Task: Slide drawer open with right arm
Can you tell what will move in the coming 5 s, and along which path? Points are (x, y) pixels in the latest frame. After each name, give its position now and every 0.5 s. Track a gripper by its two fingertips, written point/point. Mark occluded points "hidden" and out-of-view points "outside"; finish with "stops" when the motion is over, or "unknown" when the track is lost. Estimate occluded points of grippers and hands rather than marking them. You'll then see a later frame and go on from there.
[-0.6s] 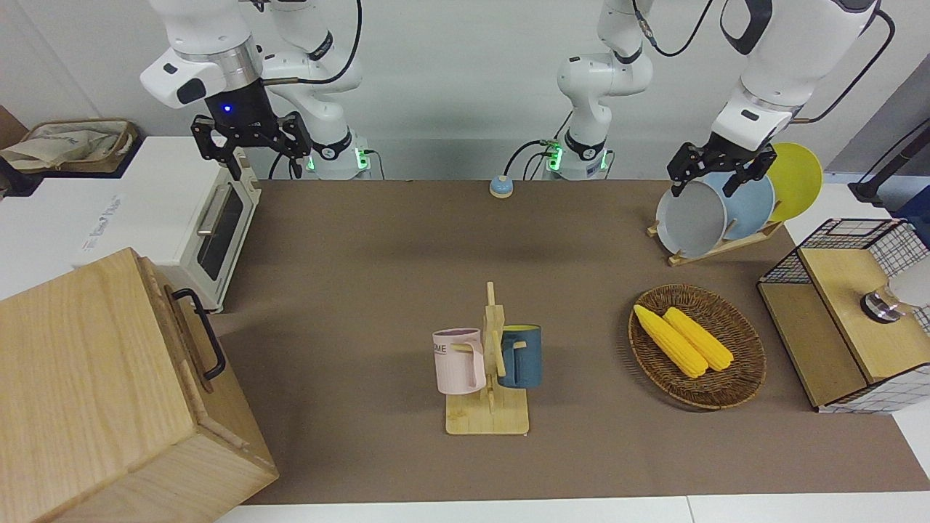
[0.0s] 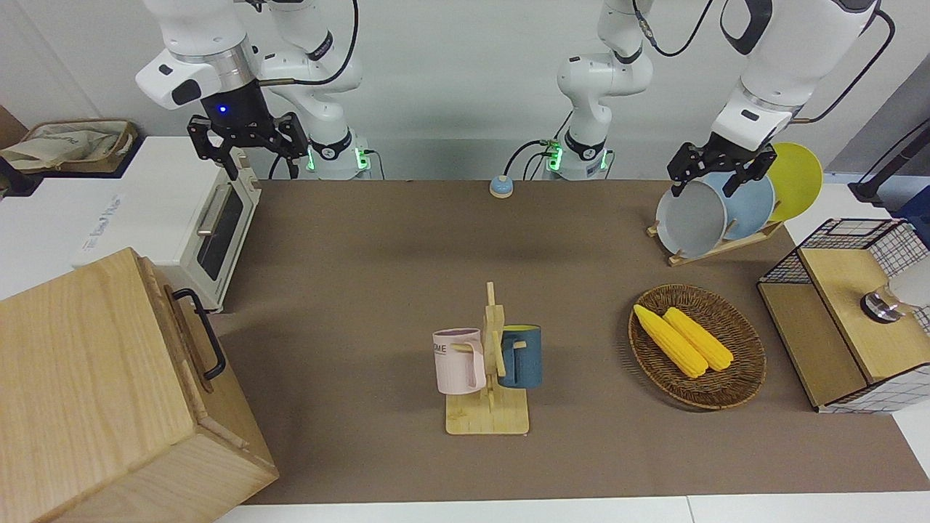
robot's right gripper: (238, 178)/(294, 176) (234, 177)/(291, 176) (221, 183)/(282, 188) (226, 187)/(286, 202) (220, 227)/(276, 244) (221, 265)/(267, 283) (231, 291)/(263, 311) (219, 307)/(245, 330) (197, 318)/(223, 342) (186, 332)/(201, 346) (191, 341)/(196, 345)

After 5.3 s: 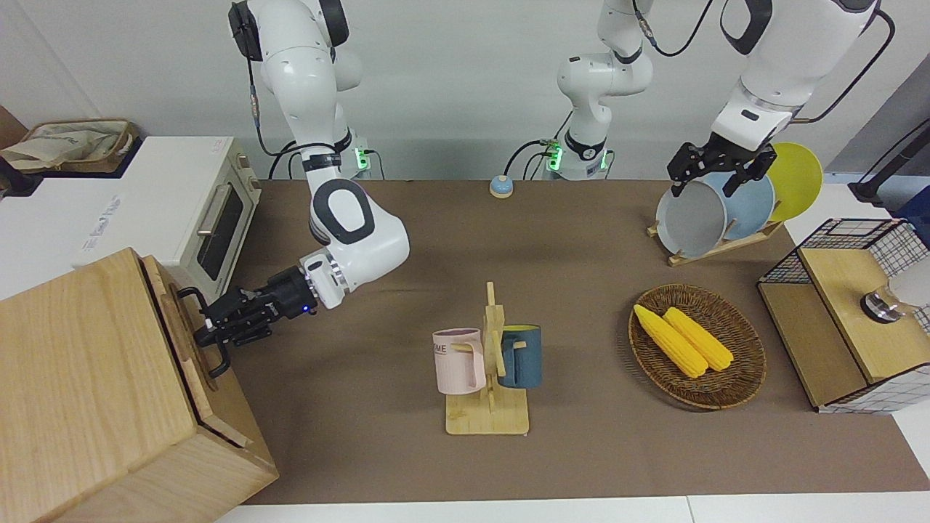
wooden drawer with black handle: (118, 382) (145, 370) (185, 352) (226, 333) (255, 319) (257, 318) stops
small green box: hidden (181, 339) (221, 320) (264, 302) (294, 289) (296, 286) stops
robot's right gripper: (194, 341)/(197, 344) (223, 327)/(226, 330) (266, 307)/(268, 310) (314, 287)/(315, 290) (340, 276)/(342, 279) (345, 276)/(347, 279) (358, 262)/(366, 283) (360, 256)/(374, 282) (380, 240)/(407, 263) (349, 202)/(399, 218) (285, 168)/(343, 172)

